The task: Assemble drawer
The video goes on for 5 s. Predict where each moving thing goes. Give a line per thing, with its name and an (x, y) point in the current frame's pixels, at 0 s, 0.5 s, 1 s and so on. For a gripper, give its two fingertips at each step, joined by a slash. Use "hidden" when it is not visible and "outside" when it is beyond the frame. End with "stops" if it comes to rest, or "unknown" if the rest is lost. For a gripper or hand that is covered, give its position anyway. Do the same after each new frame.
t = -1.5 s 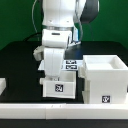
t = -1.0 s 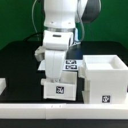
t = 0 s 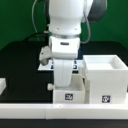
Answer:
white drawer with knob: (68, 90) (70, 91) (72, 92) (73, 93) (71, 93) (72, 93) stops
gripper: (61, 83)/(61, 82) (61, 85)/(61, 84) (63, 85)/(63, 84) (65, 86)/(65, 85) (66, 87)/(66, 86) (66, 86)/(66, 86) (65, 86)/(65, 86) (66, 87)/(66, 86) (67, 86)/(67, 86) (67, 88)/(67, 87) (66, 88)/(66, 88)

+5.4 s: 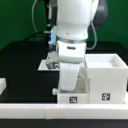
white drawer with knob: (73, 93) (75, 90) (79, 93) (79, 93) (79, 93) (82, 94) (89, 94) (96, 93) (99, 93) stops
gripper: (66, 88)/(66, 88) (66, 86)/(66, 86) (71, 89)/(71, 88) (70, 89)/(70, 88) (69, 86)/(69, 78) (51, 86)/(50, 76) (46, 91)/(47, 80) (70, 91)/(71, 80) (73, 92)/(73, 81) (70, 88)/(72, 78) (69, 89)/(72, 78)

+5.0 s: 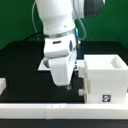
white drawer with knob: (95, 70) (95, 70) (95, 70) (95, 70) (95, 70) (95, 70) (95, 70) (90, 68) (74, 66) (64, 65) (68, 70)
gripper: (69, 89)/(72, 78) (64, 72)/(71, 65) (64, 71)/(71, 64) (81, 61)/(89, 55) (87, 58)/(97, 53) (94, 66)/(103, 60) (96, 70)/(104, 65) (100, 67)/(101, 67) (75, 61)/(75, 61) (68, 61)/(69, 61) (69, 66)/(69, 66)

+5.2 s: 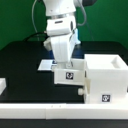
white drawer with knob: (69, 72) (70, 74) (73, 76) (76, 79) (82, 79) (82, 79) (82, 79) (82, 79) (82, 79) (96, 79) (101, 79)
gripper: (69, 67)/(69, 66) (68, 68)/(68, 68) (70, 71)/(70, 70) (74, 73)/(74, 72) (79, 73)/(79, 73) (80, 71)/(80, 69) (70, 64)/(70, 57) (60, 71)/(61, 63) (53, 78)/(55, 69) (70, 76)/(72, 67) (80, 76)/(81, 67)

